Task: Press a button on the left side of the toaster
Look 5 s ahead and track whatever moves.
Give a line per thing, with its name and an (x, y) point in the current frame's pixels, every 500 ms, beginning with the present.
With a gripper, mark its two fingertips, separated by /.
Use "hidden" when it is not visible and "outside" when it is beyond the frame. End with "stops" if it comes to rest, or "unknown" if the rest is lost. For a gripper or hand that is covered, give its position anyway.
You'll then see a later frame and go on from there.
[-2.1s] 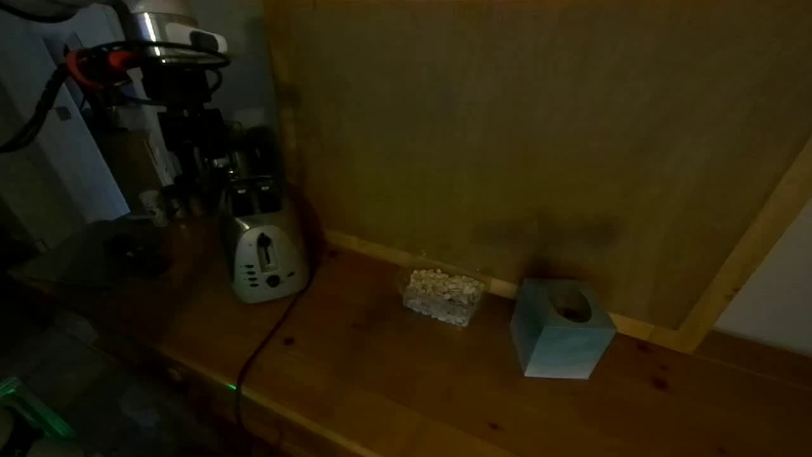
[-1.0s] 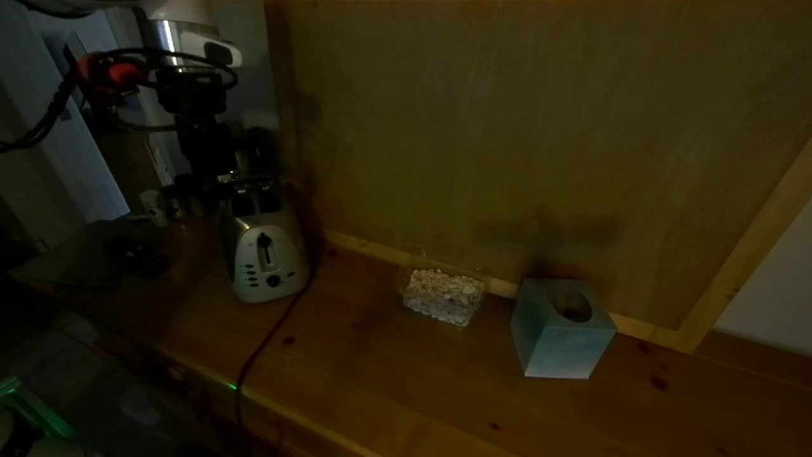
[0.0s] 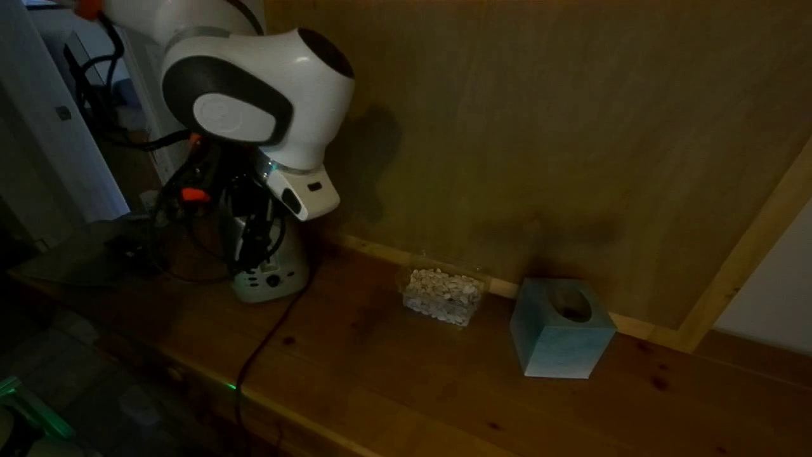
gripper: (242, 269)/(251, 230) (245, 273)/(257, 233) (247, 286)/(263, 254) (250, 295)/(256, 285) (255, 299)/(255, 298) (242, 276)/(242, 276) (243, 276)/(243, 275) (237, 276)/(237, 275) stops

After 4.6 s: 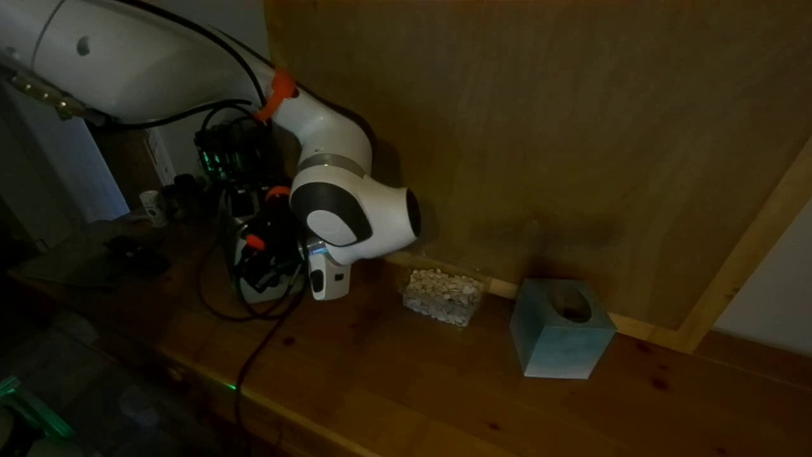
gripper: (236, 275)/(236, 275) (236, 276)/(236, 276) (244, 275)/(244, 275) (251, 274)/(251, 274) (258, 278)/(258, 278) (259, 280)/(259, 280) (253, 288)/(254, 288) (242, 283)/(242, 283) stops

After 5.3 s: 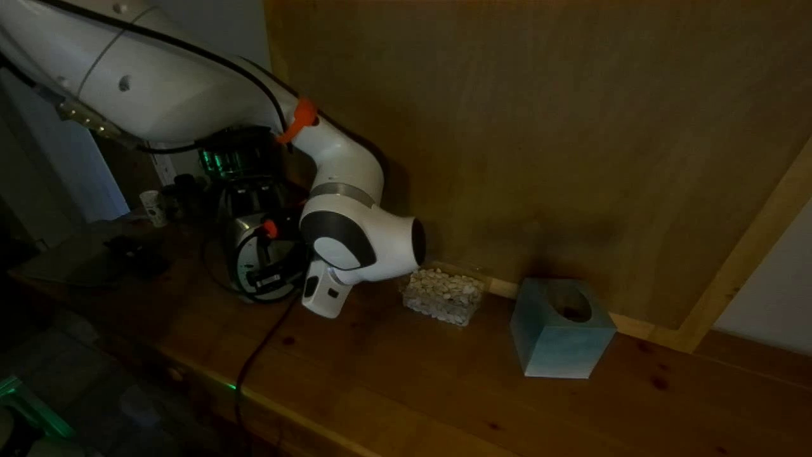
gripper: (248, 282)/(248, 282) (248, 281)/(249, 281) (249, 280)/(249, 280) (249, 280)/(249, 280) (249, 280)/(249, 280) (253, 283)/(254, 283) (253, 293)/(263, 288) (261, 291)/(288, 274) (277, 263)/(308, 237) (268, 240)/(296, 212) (269, 244)/(297, 216)

